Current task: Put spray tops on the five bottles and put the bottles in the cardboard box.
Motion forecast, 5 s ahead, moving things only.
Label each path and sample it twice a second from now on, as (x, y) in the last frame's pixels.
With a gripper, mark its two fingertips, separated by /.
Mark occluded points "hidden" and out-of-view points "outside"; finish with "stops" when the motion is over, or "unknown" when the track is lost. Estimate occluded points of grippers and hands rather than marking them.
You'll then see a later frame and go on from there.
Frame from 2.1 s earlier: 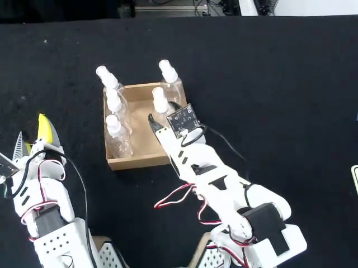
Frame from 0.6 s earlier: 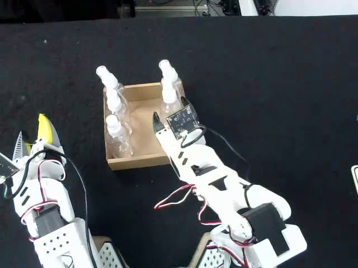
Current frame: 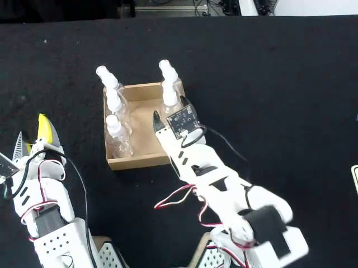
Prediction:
left gripper: (21, 131)/(40, 114) (21, 131)/(40, 114) (22, 132)/(38, 117) (44, 128)/(49, 126) (49, 131)/(55, 129) (55, 134)/(60, 133) (55, 136)/(60, 134) (57, 146)/(62, 144) (60, 157)/(64, 156) (70, 165)/(75, 165) (66, 169)/(71, 168)
right gripper: (155, 110)/(181, 95) (155, 99)/(183, 83) (181, 61)/(220, 47) (239, 108)/(258, 107) (236, 132)/(249, 131) (232, 155)/(240, 155) (229, 162)/(236, 161) (228, 166)/(234, 166) (228, 171)/(234, 170) stops

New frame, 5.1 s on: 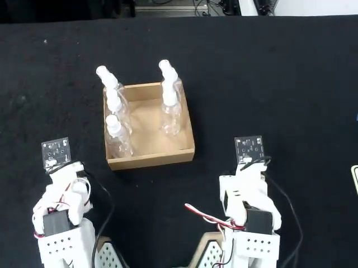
white-edged phone: (356, 179) (356, 179) (356, 179) (356, 179) (356, 179) (356, 179) (356, 179) (356, 179) (356, 181) (356, 198) hidden
left gripper: (65, 169)/(69, 168) (70, 171)/(74, 170) (75, 173)/(80, 173) (79, 174)/(84, 174) stops
right gripper: (228, 172)/(234, 171) (228, 172)/(234, 171) (228, 172)/(234, 171) (223, 179)/(229, 178) stops

